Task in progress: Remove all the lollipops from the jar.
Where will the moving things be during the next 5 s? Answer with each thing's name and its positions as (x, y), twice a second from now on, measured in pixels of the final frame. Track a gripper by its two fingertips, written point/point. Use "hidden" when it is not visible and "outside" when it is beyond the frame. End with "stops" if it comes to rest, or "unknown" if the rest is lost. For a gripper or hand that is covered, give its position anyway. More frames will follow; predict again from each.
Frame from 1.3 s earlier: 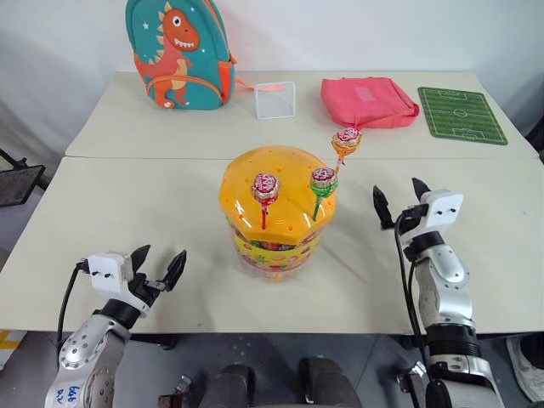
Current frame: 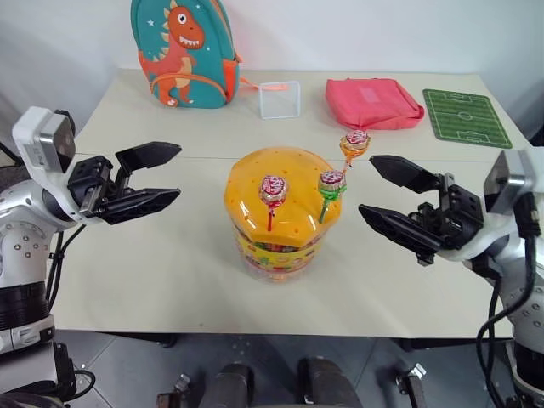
orange lollipop: (354, 149) (354, 149) (393, 100) (464, 181) (457, 249) stops
green lollipop: (331, 190) (331, 190) (337, 190) (332, 186) (331, 187) (331, 187) (331, 187) (332, 188) (400, 108) (468, 155) (486, 230)
left gripper: (182, 149)/(180, 191) (198, 164)/(199, 210) (204, 167)/(204, 218) (198, 213)/(189, 270) (210, 230)/(203, 287) (211, 225)/(205, 281) (211, 220)/(207, 275) (212, 216)/(209, 269) (214, 214)/(211, 268) (215, 217)/(213, 272) (218, 222)/(214, 277)
right gripper: (359, 207)/(370, 158) (340, 180)/(343, 158) (366, 123)/(369, 118) (456, 195)/(458, 193) (458, 258)/(462, 254) (414, 248)/(418, 232) (370, 239)/(374, 210) (328, 225)/(333, 198) (377, 141)/(382, 126) (453, 173)/(457, 169) (483, 240)/(493, 233)

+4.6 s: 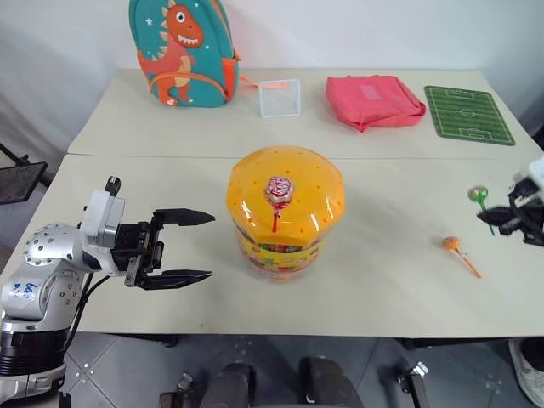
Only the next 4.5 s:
green lollipop: (481, 203) (487, 236) (488, 240) hidden hidden hidden (500, 240) (495, 236) stops
red lollipop: (278, 196) (278, 196) (278, 196) (271, 195) (273, 195) (293, 180) (396, 101) (492, 167) (522, 246) (518, 254)
left gripper: (216, 218)/(213, 274) (218, 223)/(215, 278) (206, 210)/(210, 261) (207, 203)/(212, 253) (213, 202)/(217, 252) (215, 200)/(219, 251) (221, 204)/(223, 256) (233, 227)/(232, 282) (238, 243)/(236, 299) (235, 241)/(234, 297)
right gripper: (477, 215)/(480, 212) (485, 246)/(496, 238) (392, 211)/(396, 189) (302, 213)/(301, 187) (281, 233)/(278, 205) (286, 211)/(290, 184) (378, 126)/(381, 113) (479, 183)/(482, 178) (517, 257)/(522, 254) (513, 265)/(518, 261)

